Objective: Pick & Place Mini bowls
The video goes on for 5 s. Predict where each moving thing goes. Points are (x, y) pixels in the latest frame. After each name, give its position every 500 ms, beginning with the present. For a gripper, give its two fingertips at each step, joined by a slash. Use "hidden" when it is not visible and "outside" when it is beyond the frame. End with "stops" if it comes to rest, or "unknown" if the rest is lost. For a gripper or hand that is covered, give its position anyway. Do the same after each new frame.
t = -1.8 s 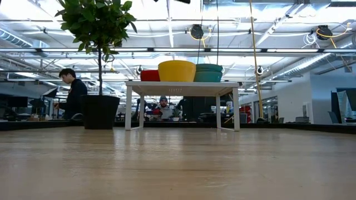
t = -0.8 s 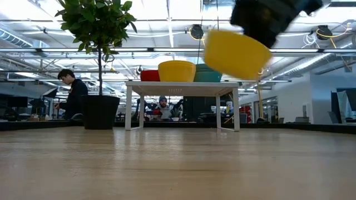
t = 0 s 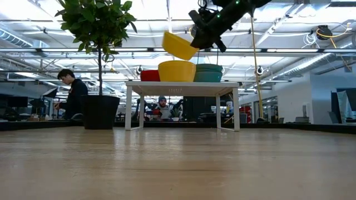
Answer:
yellow mini bowl: (180, 46) (181, 49) (180, 55) (178, 62) (177, 67) stops
robot's right gripper: (189, 50)/(189, 50) (192, 53)/(192, 53) (193, 58)/(193, 58) (191, 56)/(192, 57) (187, 43)/(193, 49) outside/(213, 7) outside (257, 4)/(254, 20) (261, 25)/(258, 40) (264, 36)/(261, 50) (263, 43)/(261, 56)

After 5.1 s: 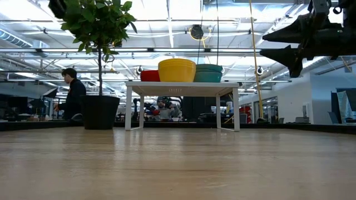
robot's left gripper: outside (89, 9)/outside (93, 34)/(90, 26) (93, 44)/(91, 38) stops

